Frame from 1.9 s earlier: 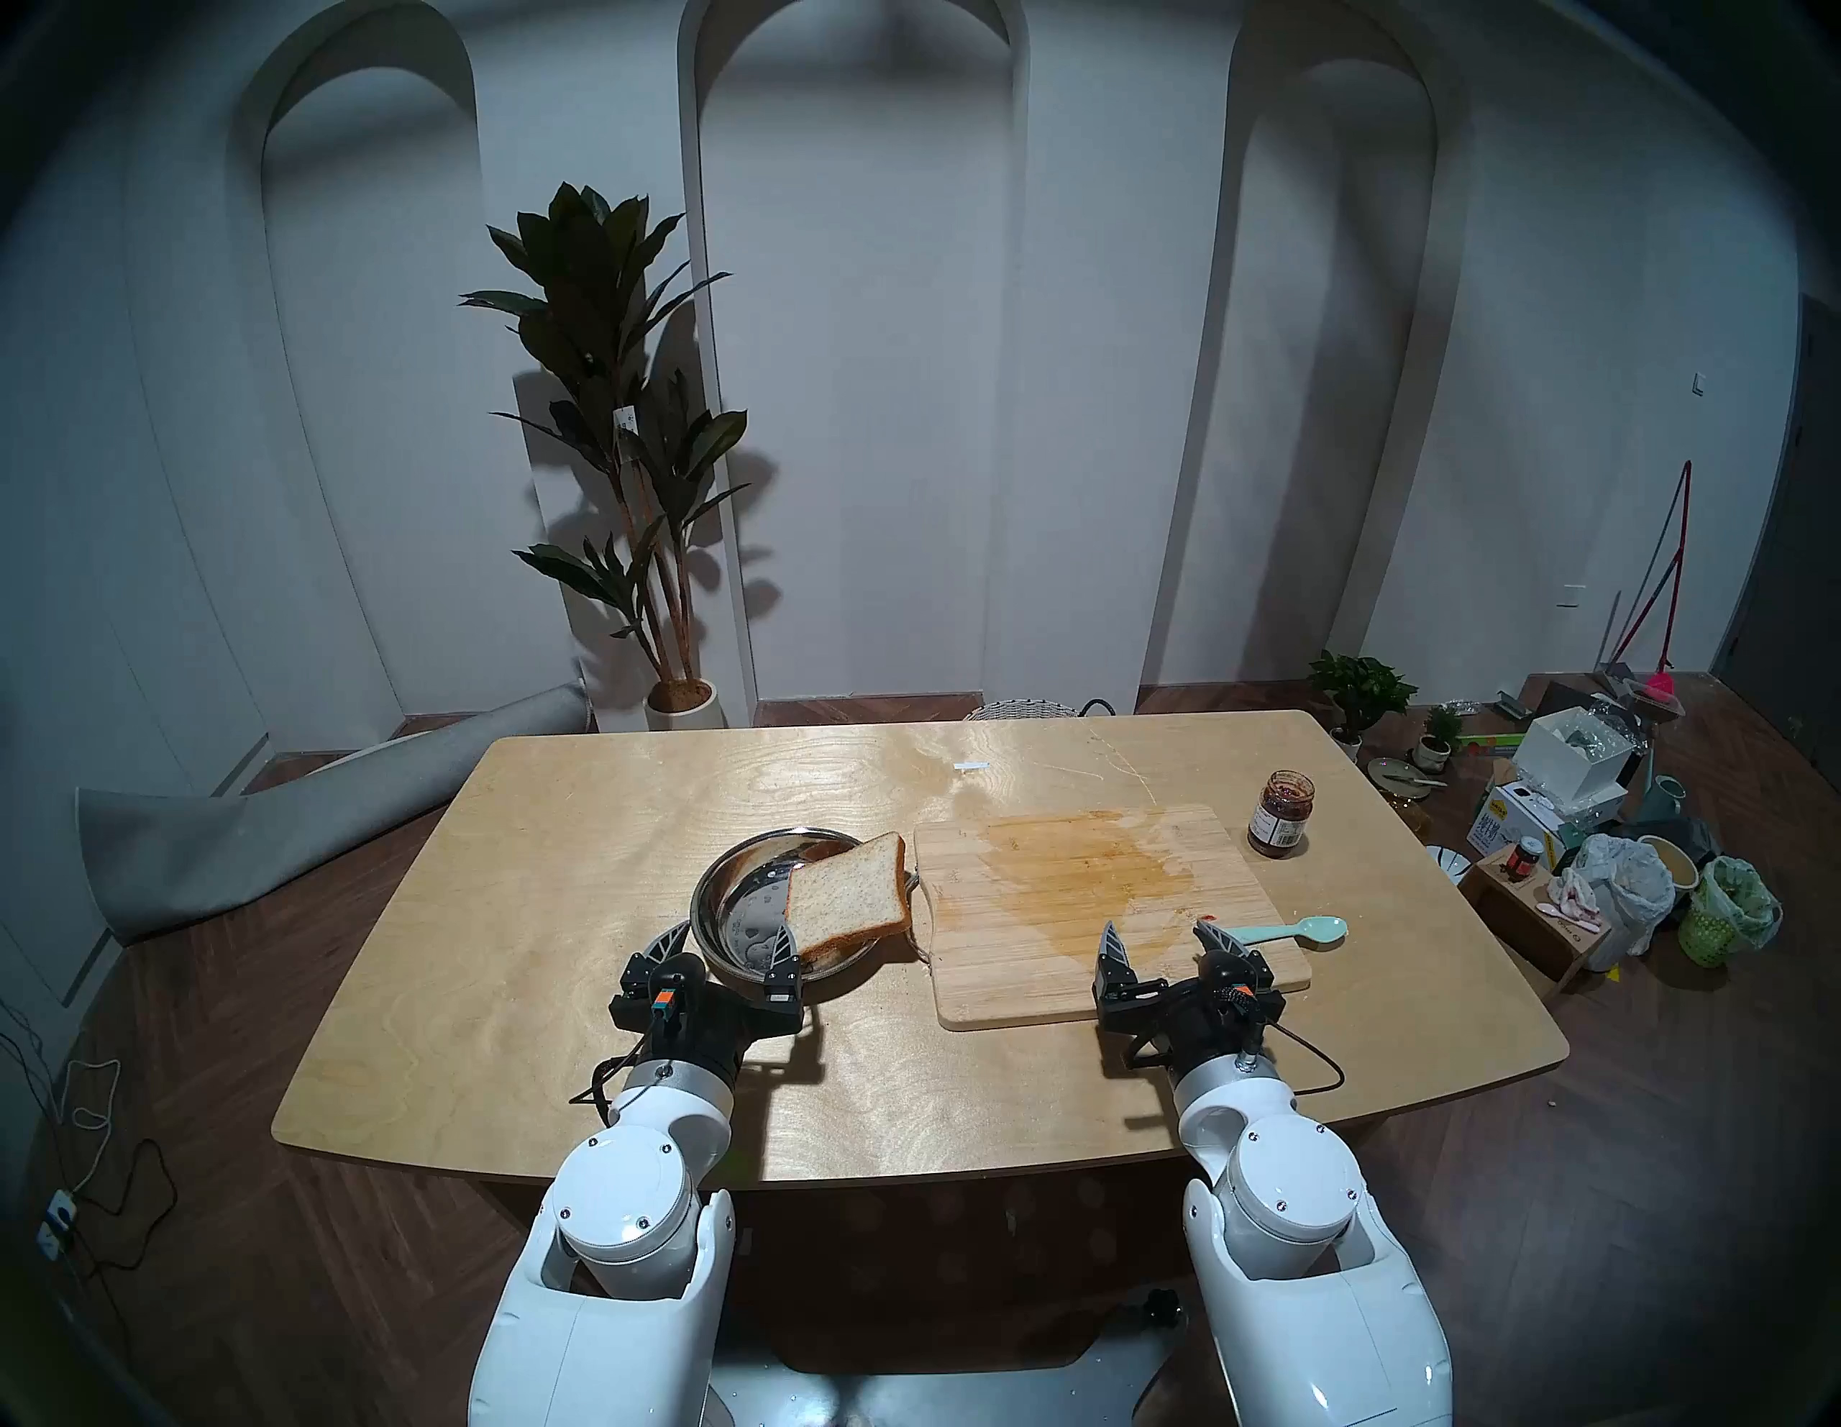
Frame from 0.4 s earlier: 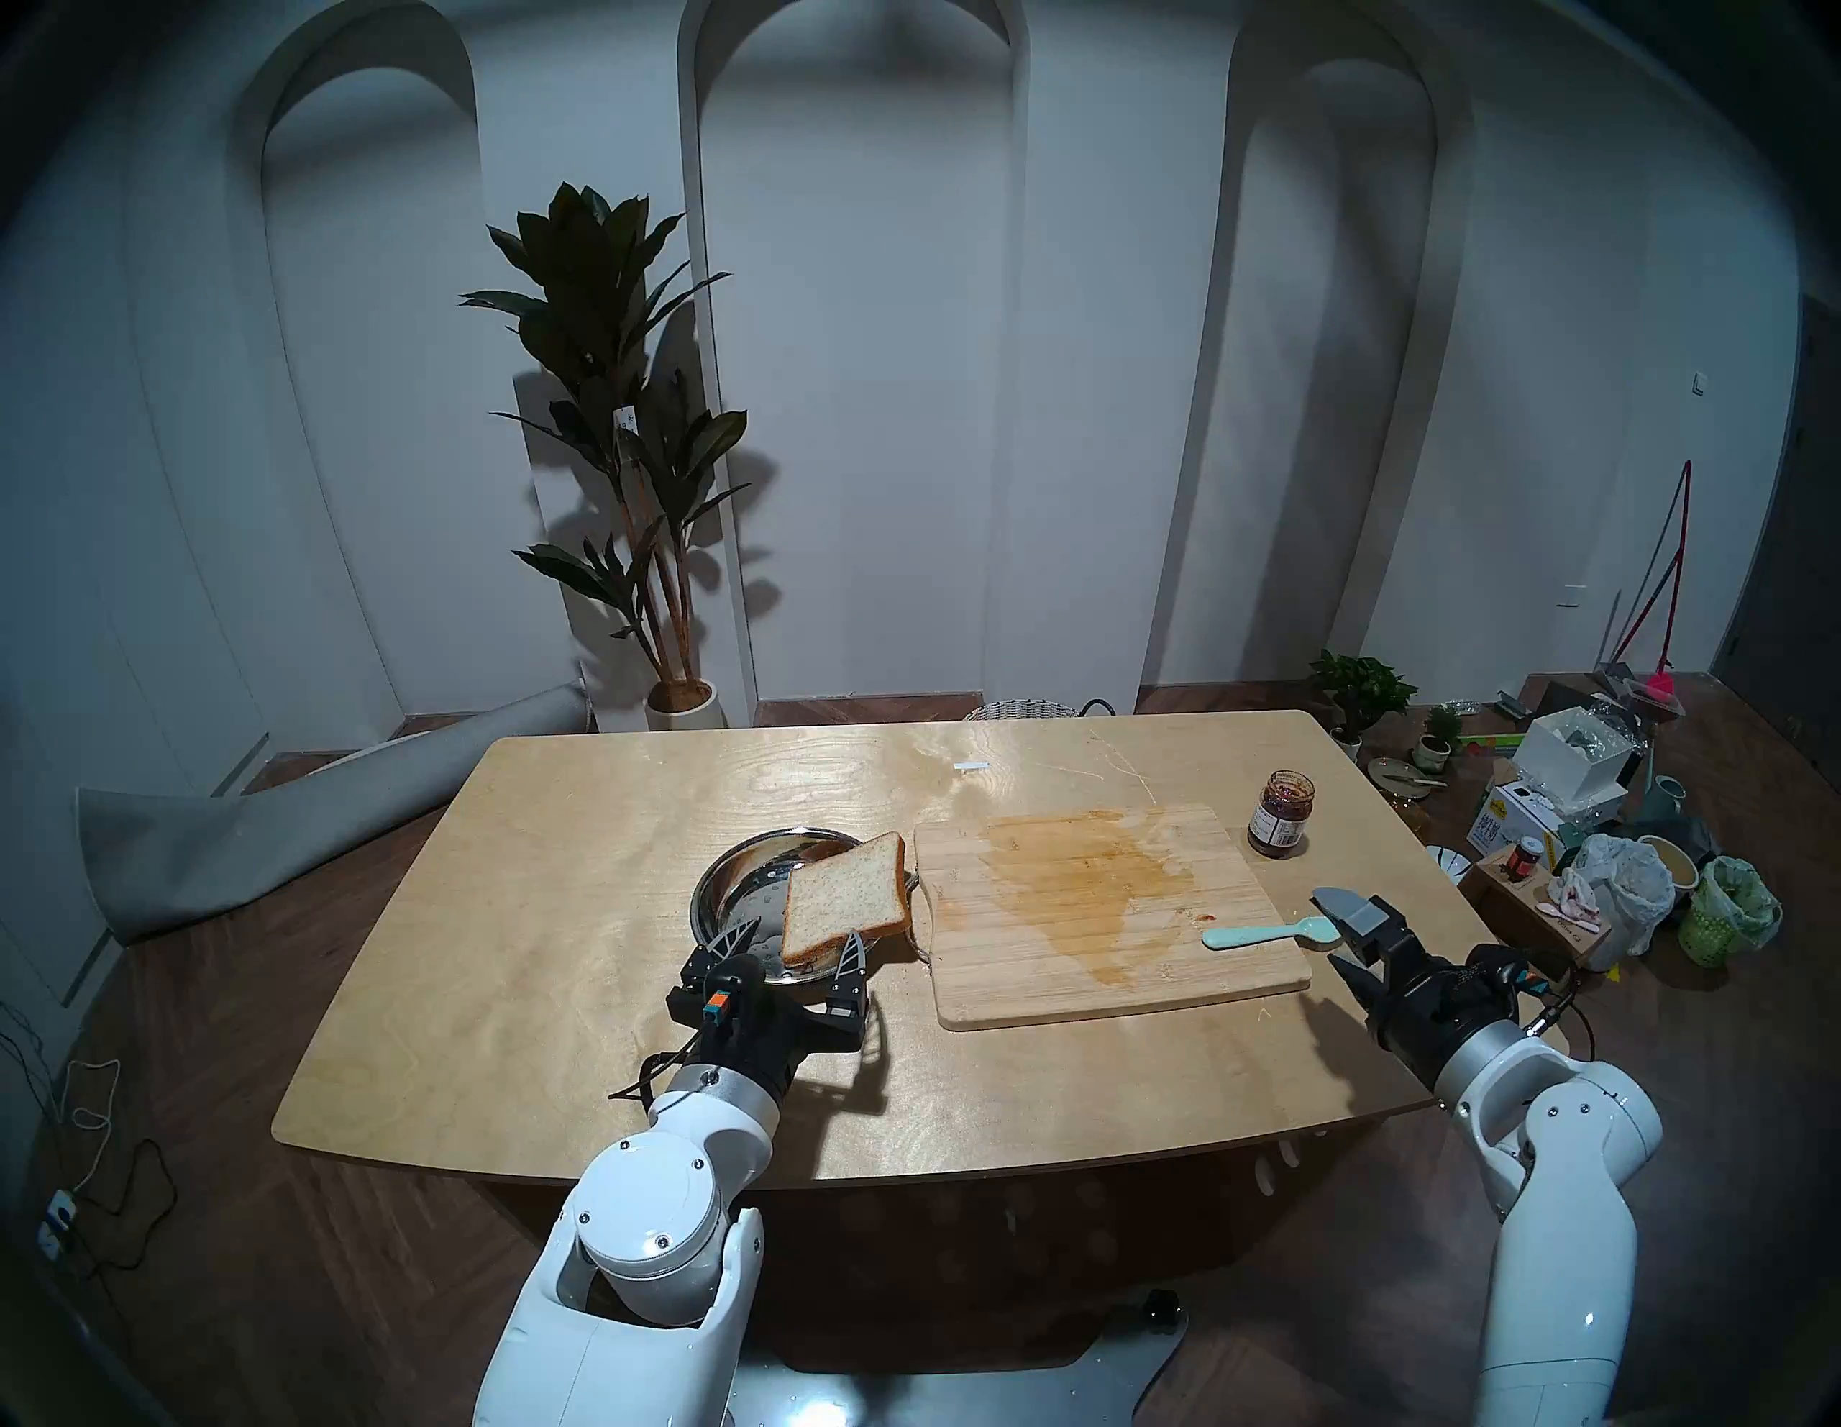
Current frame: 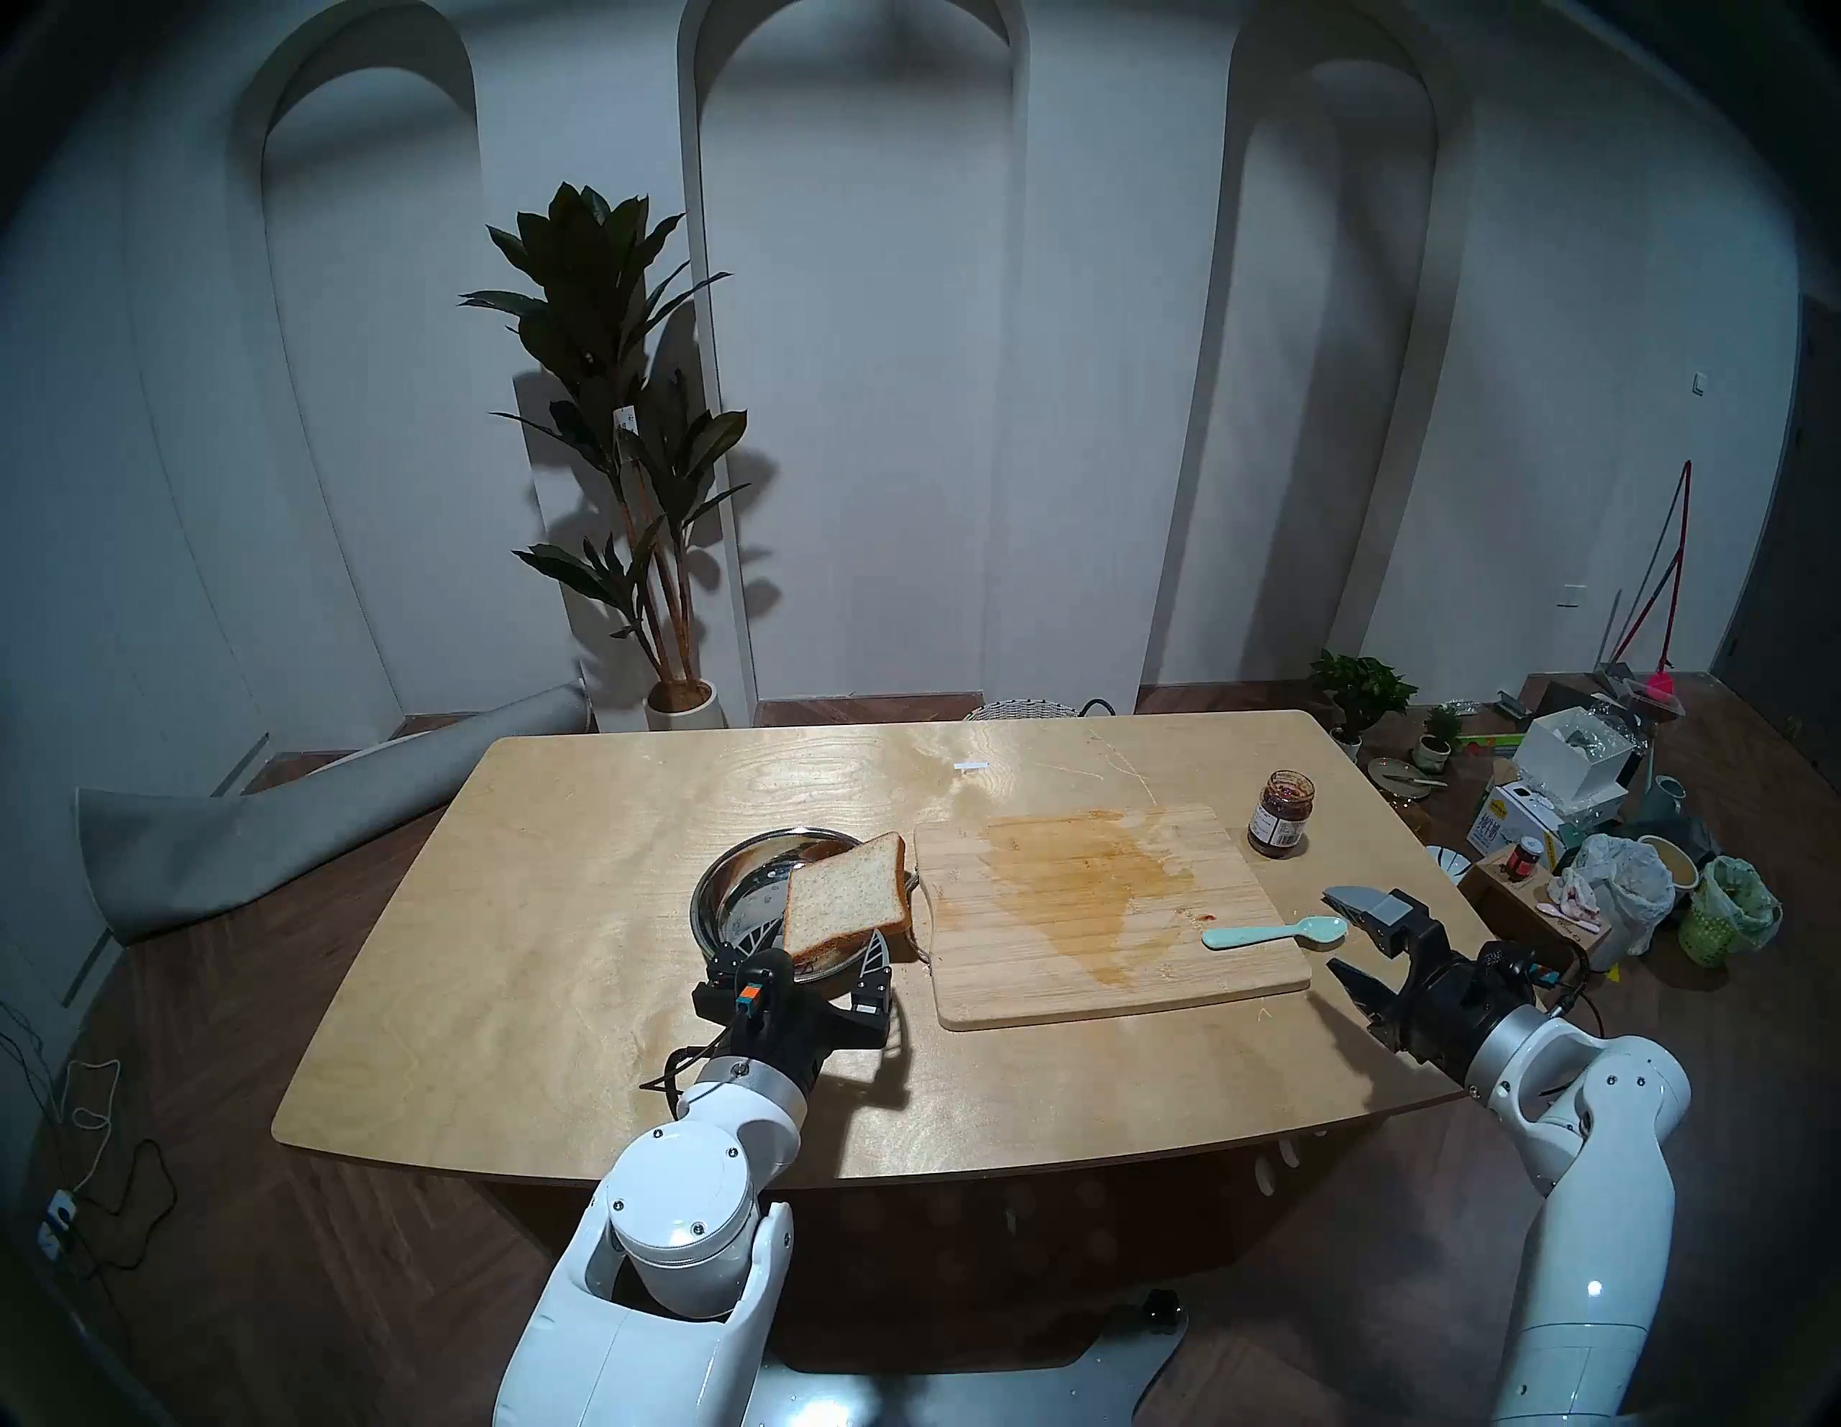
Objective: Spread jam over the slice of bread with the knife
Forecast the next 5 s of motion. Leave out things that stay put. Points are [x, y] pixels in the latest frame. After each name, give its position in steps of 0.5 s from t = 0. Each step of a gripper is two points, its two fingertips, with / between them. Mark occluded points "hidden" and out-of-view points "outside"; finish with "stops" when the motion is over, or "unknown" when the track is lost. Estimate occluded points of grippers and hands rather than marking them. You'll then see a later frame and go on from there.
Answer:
robot's left gripper: [781, 922]/[870, 935] [761, 903]/[850, 909] [750, 895]/[839, 897] [760, 899]/[849, 901] [767, 899]/[856, 902] [772, 896]/[861, 900] [766, 895]/[854, 898] [751, 894]/[839, 895] [744, 891]/[832, 892] [740, 891]/[827, 892] [756, 892]/[843, 894]
robot's right gripper: [1324, 952]/[1315, 888] [1312, 974]/[1315, 902] [1316, 945]/[1323, 869] [1320, 952]/[1326, 877] [1325, 944]/[1331, 872] [1322, 946]/[1329, 875] [1303, 942]/[1312, 872] [1287, 929]/[1294, 861] [1279, 914]/[1289, 846] stops

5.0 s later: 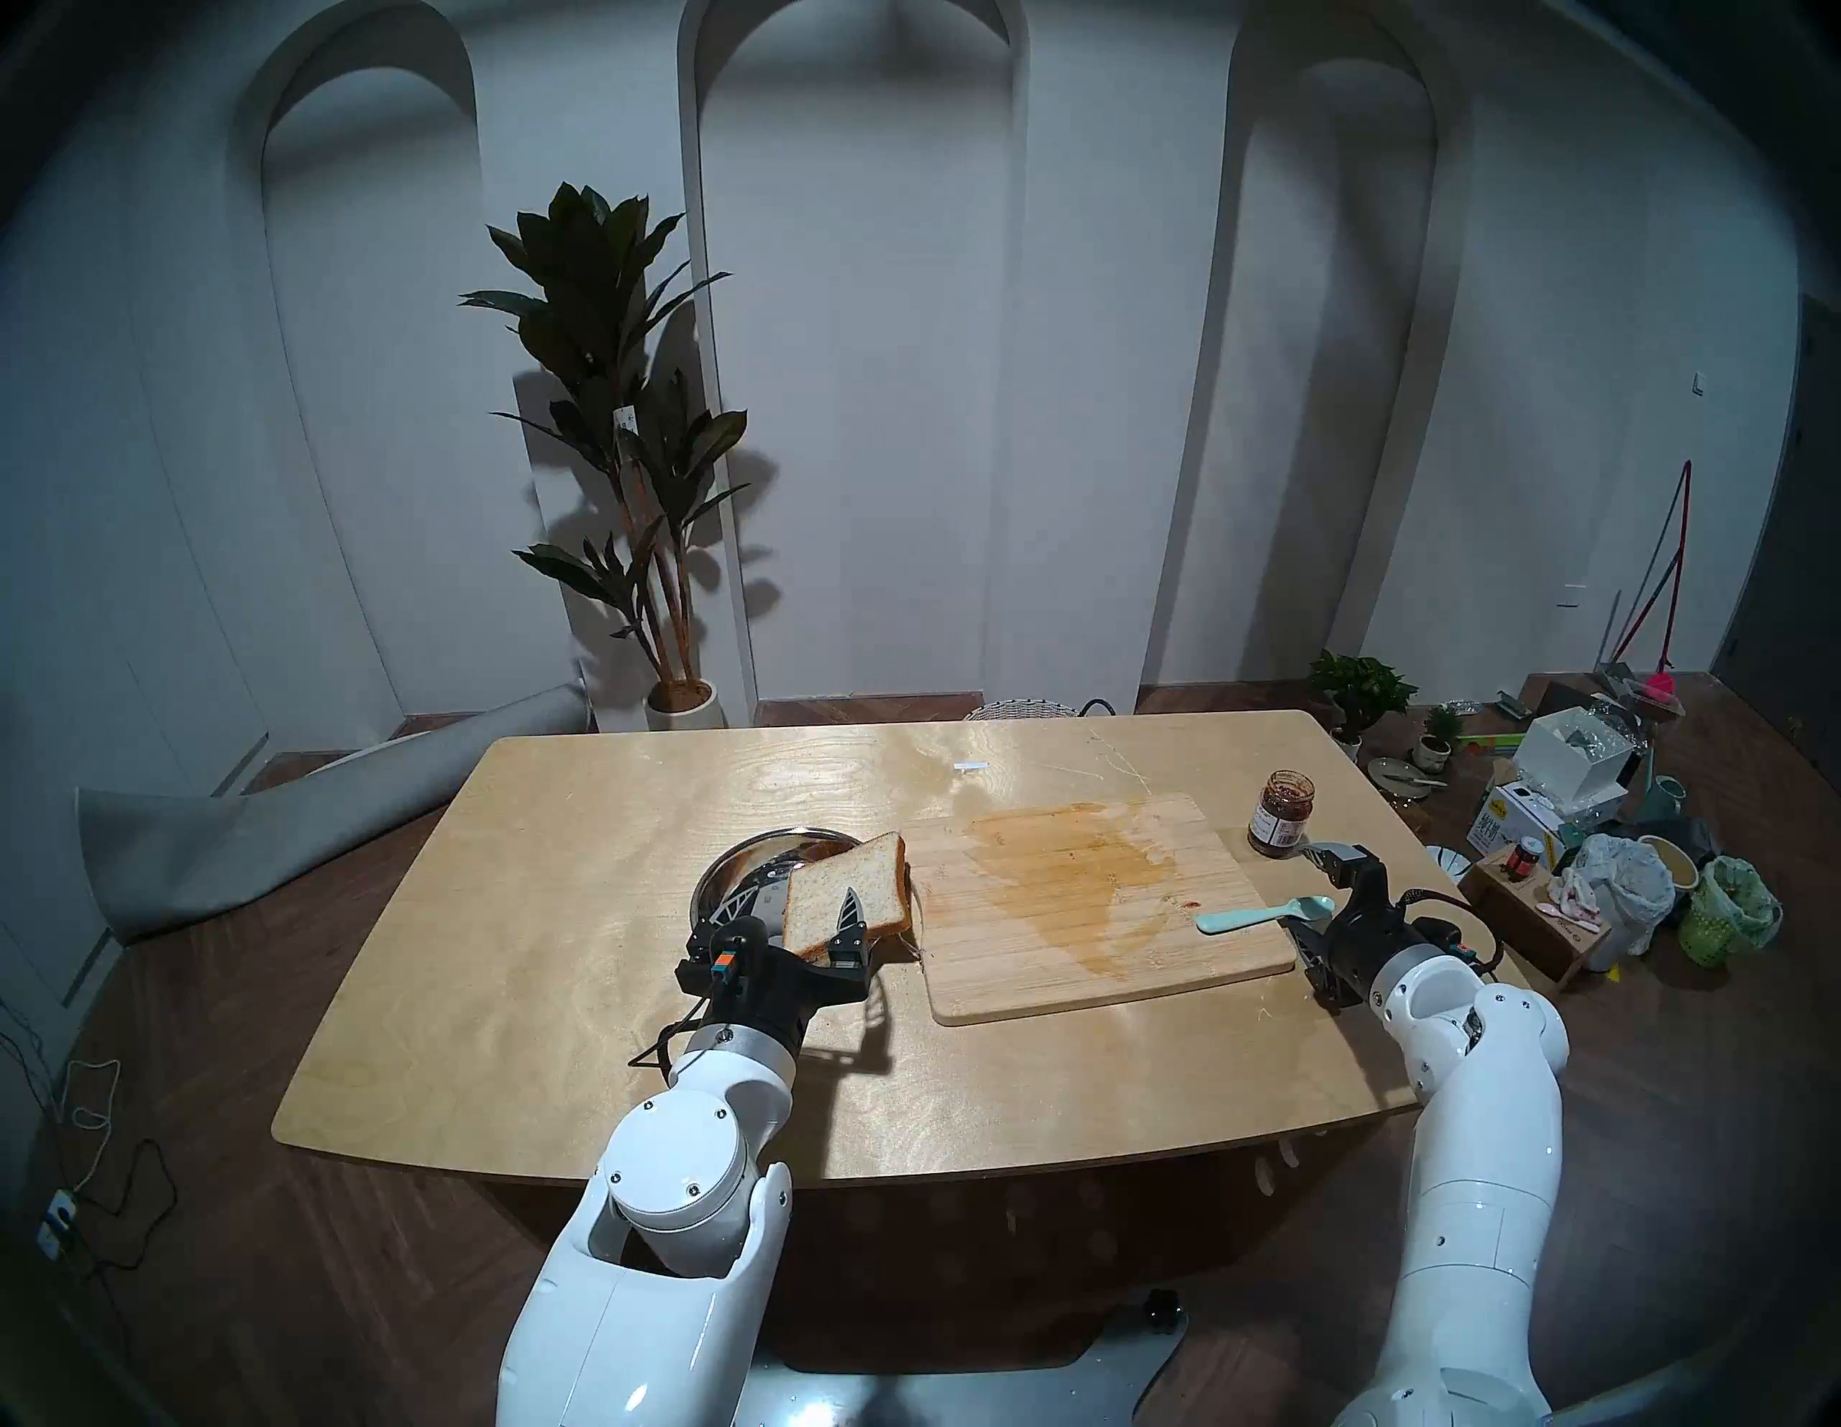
mint green plastic knife with spoon end: [1269, 912] [1262, 906] [1258, 902] [1256, 894] [1256, 868] [1281, 806] [1306, 743] [1323, 691] [1314, 674] [1324, 663] [1336, 675]
robot's right gripper: [1284, 910]/[1292, 843] [1268, 891]/[1276, 826] [1258, 883]/[1265, 820] [1253, 882]/[1255, 824] [1249, 856]/[1249, 854] [1222, 842]/[1222, 840] [1284, 716]/[1285, 713] [1324, 649]/[1324, 647] [1301, 646]/[1299, 645] [1314, 616]/[1313, 615] [1328, 650]/[1326, 650]

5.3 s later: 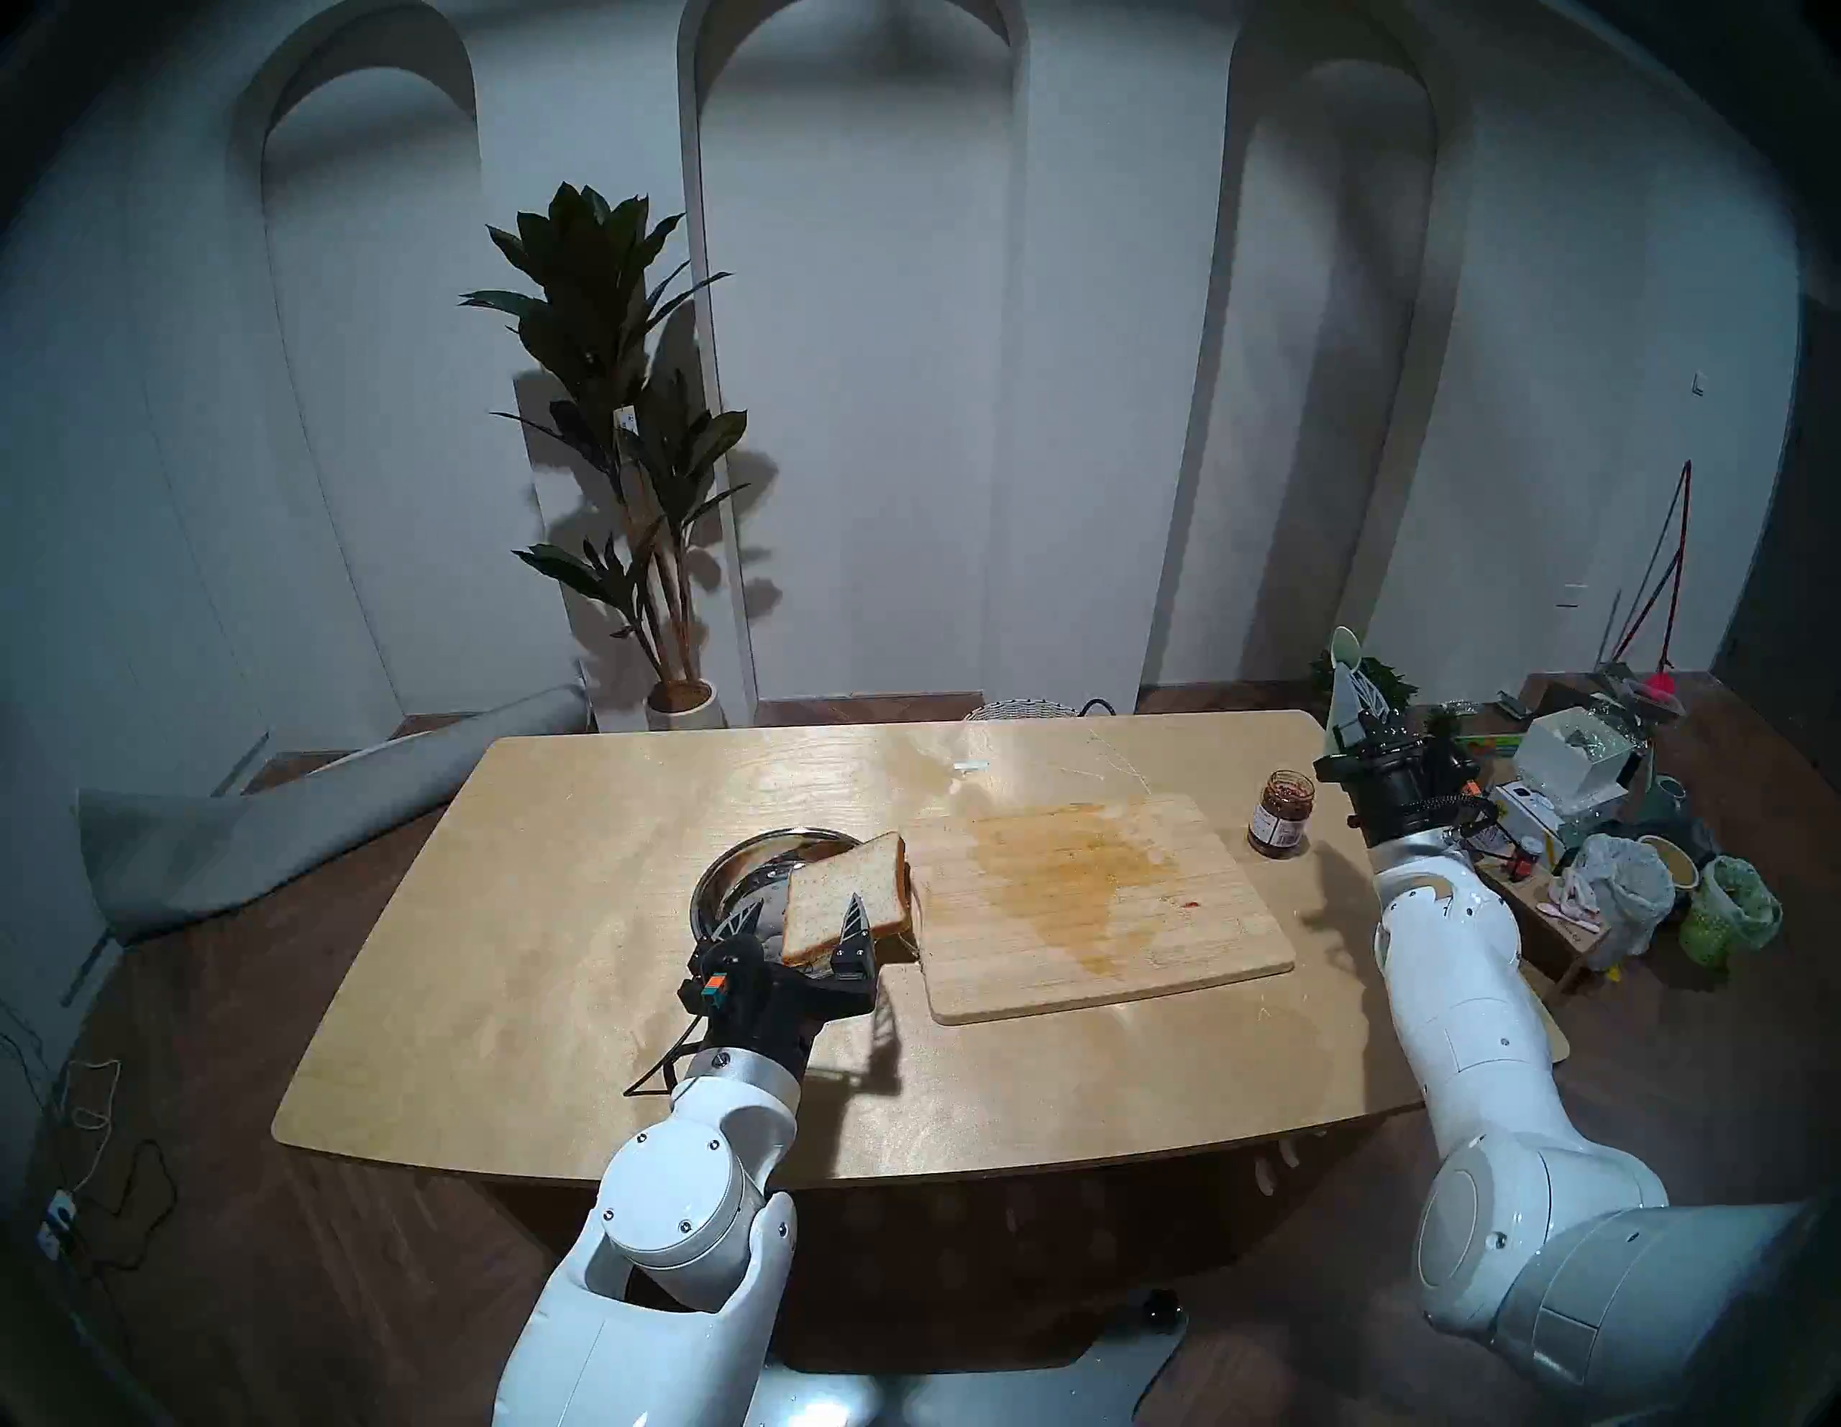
mint green plastic knife with spoon end: [1340, 688] [1311, 692] [1300, 702] [1302, 713] [1289, 718] [1283, 721] [1285, 731] [1289, 742] [1295, 752] stops
robot's right gripper: [1329, 660]/[1327, 660] [1291, 659]/[1290, 660] [1284, 670]/[1282, 671] [1292, 684]/[1290, 684] [1272, 692]/[1270, 693] [1270, 690]/[1268, 691] [1271, 701]/[1269, 701] [1276, 718]/[1274, 718] [1286, 723]/[1284, 723] [1296, 734]/[1294, 735] [1300, 733]/[1299, 733]

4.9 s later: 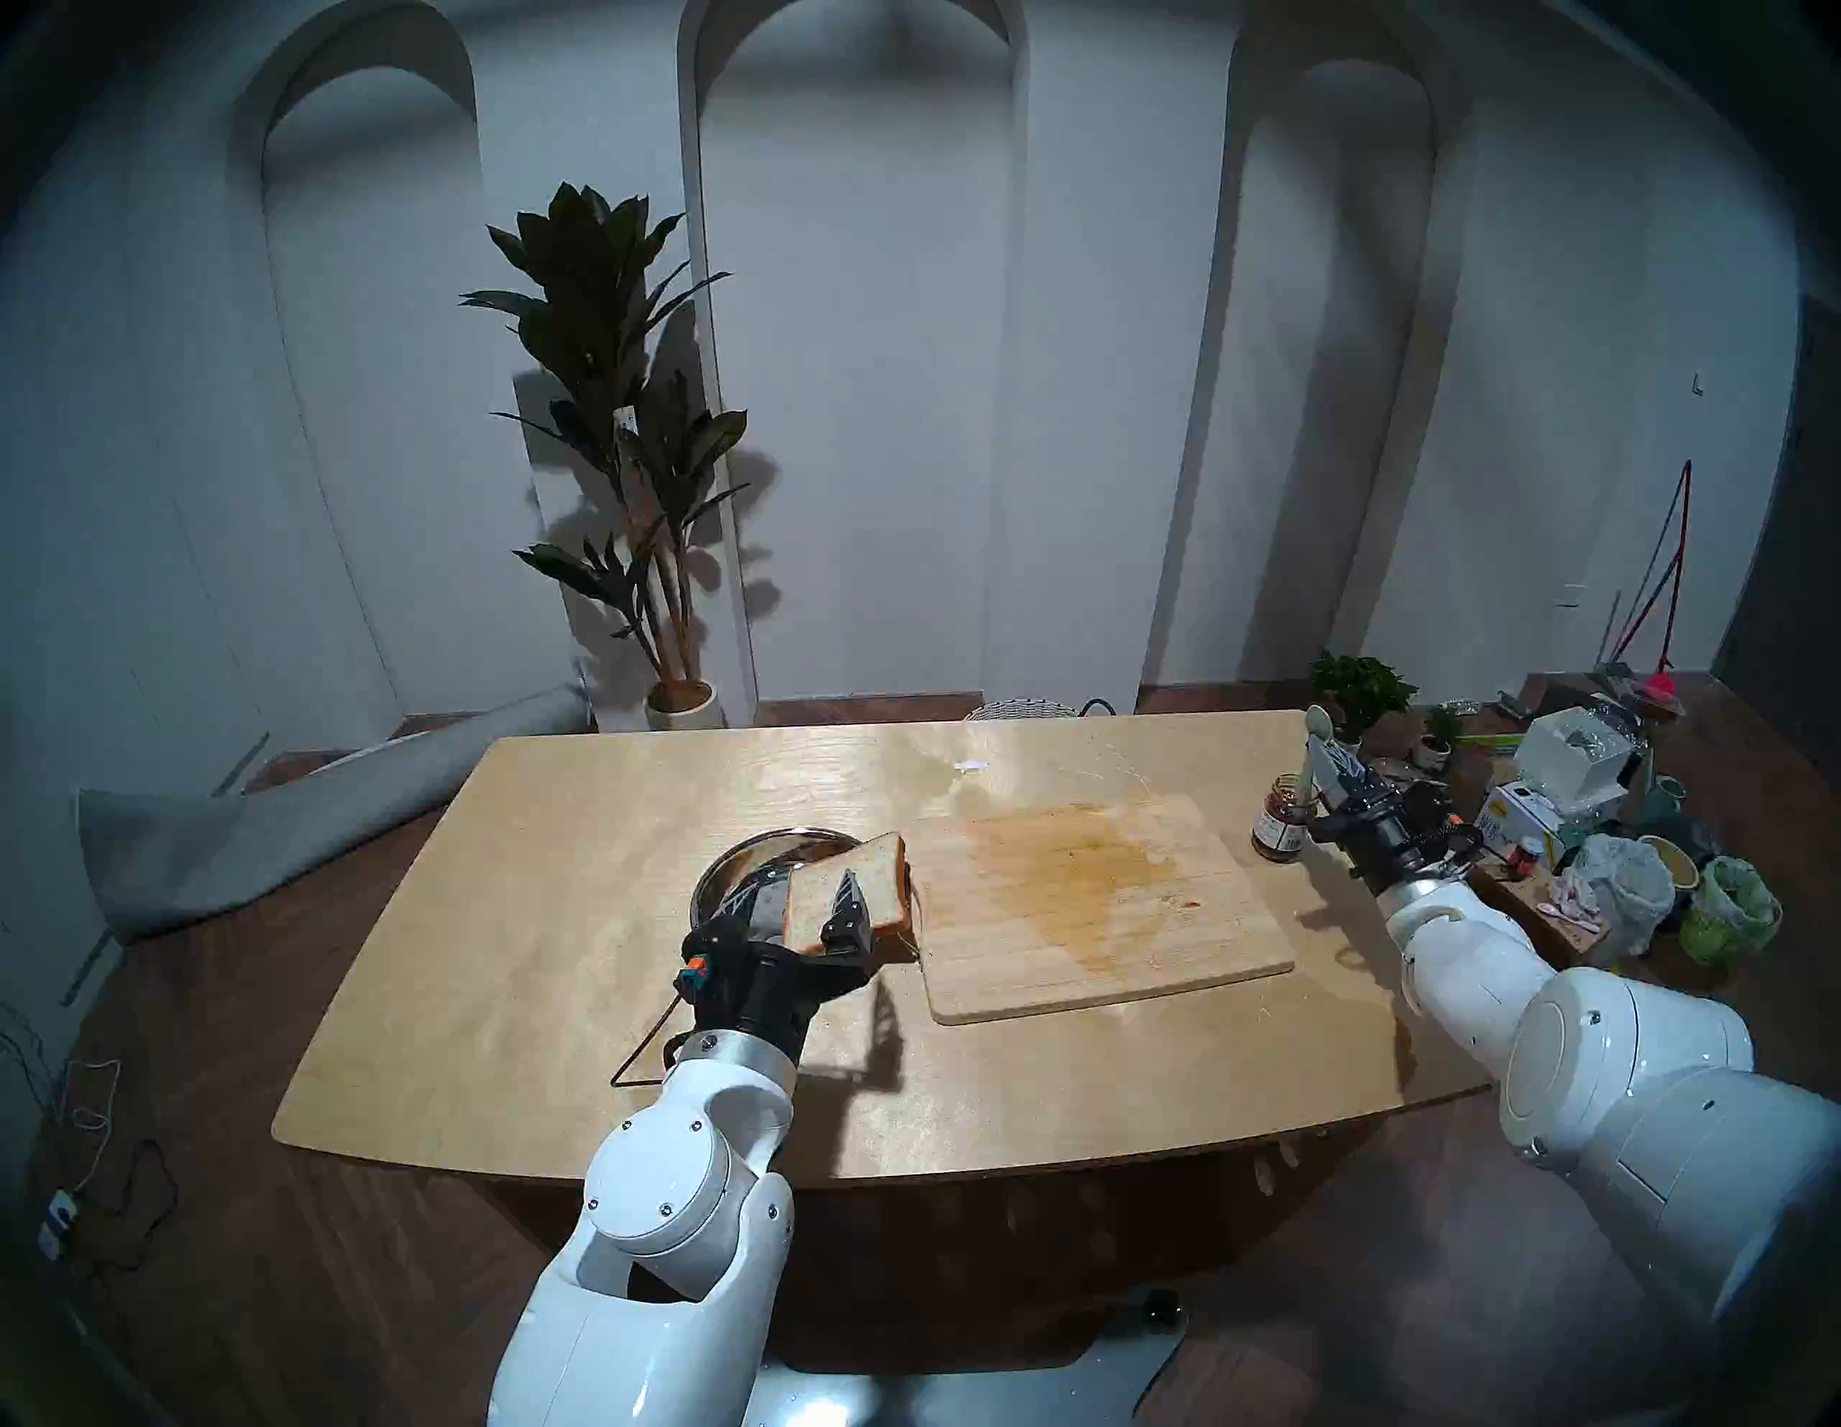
mint green plastic knife with spoon end: [1309, 760] [1289, 768] [1282, 770] [1286, 775] [1289, 783] [1285, 787] [1278, 785] [1275, 785] [1276, 785] [1283, 780] [1293, 769]
robot's right gripper: [1301, 734]/[1300, 734] [1278, 737]/[1276, 737] [1268, 744]/[1267, 744] [1282, 744]/[1280, 744] [1282, 763]/[1281, 763] [1282, 764]/[1280, 764] [1266, 763]/[1264, 764] [1266, 755]/[1264, 756] [1266, 760]/[1264, 761] [1270, 757]/[1268, 759] [1288, 741]/[1286, 742]

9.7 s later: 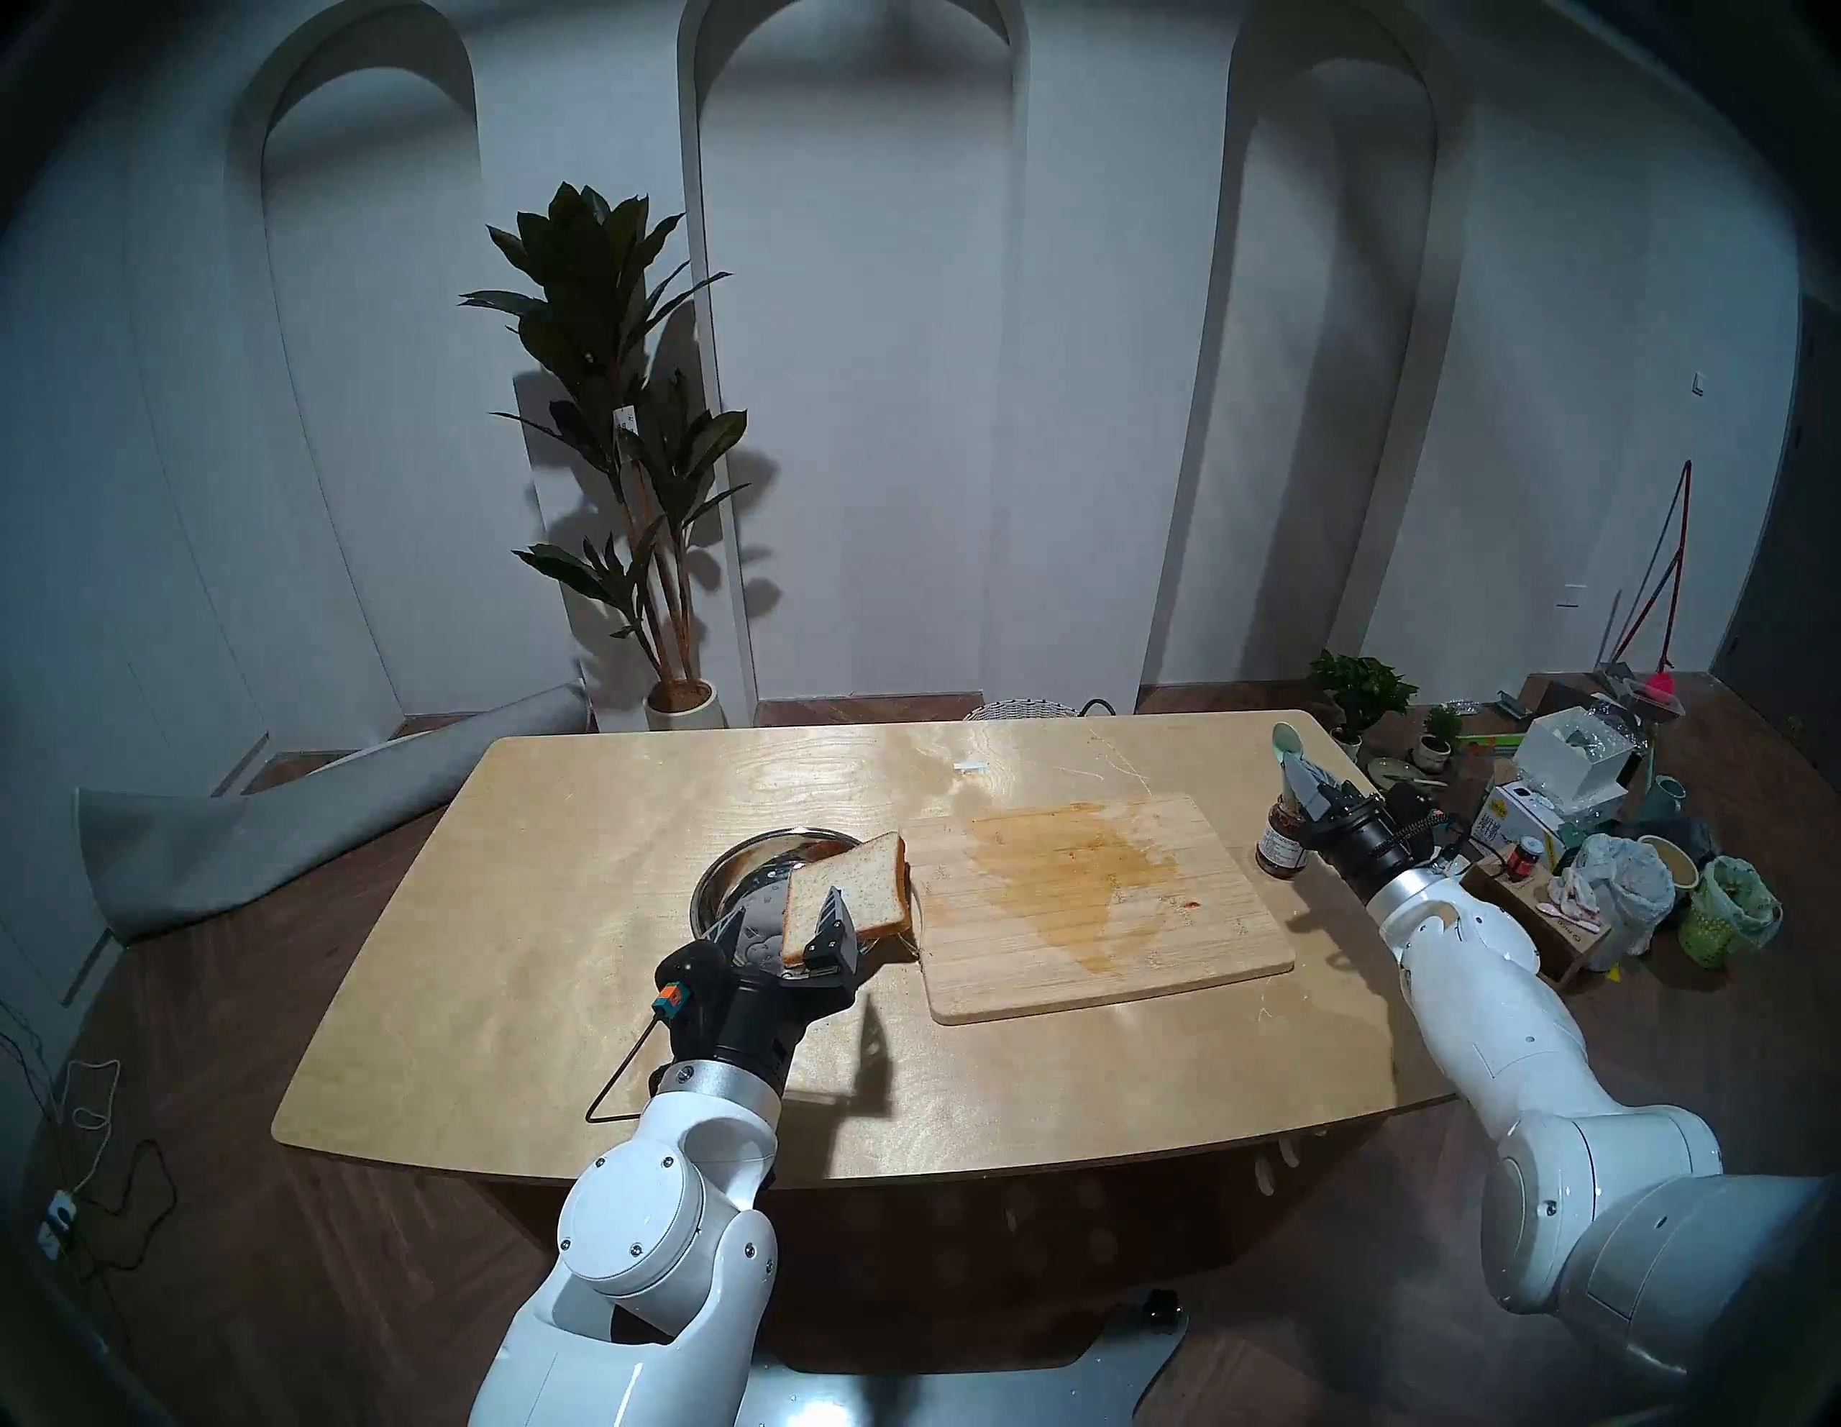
mint green plastic knife with spoon end: [1286, 777] [1286, 768] [1288, 787] [1284, 791] [1274, 789] [1274, 788] [1273, 771] [1265, 749] [1232, 713] [1182, 688] [1093, 677]
robot's left gripper: [740, 912]/[826, 893] [730, 918]/[816, 898] [734, 923]/[820, 904] [739, 921]/[825, 902] [731, 920]/[817, 899] [729, 920]/[815, 899] [732, 921]/[818, 900] [732, 919]/[818, 898] [731, 914]/[815, 891] [710, 905]/[795, 883] [686, 897]/[774, 882]
robot's right gripper: [1276, 753]/[1275, 753] [1273, 740]/[1271, 740] [1281, 766]/[1279, 766] [1274, 767]/[1272, 767] [1259, 762]/[1258, 763] [1260, 759]/[1258, 760] [1255, 744]/[1254, 745] [1261, 718]/[1260, 720] [1257, 677]/[1255, 679] [1170, 670]/[1169, 671] [1082, 647]/[1081, 648]

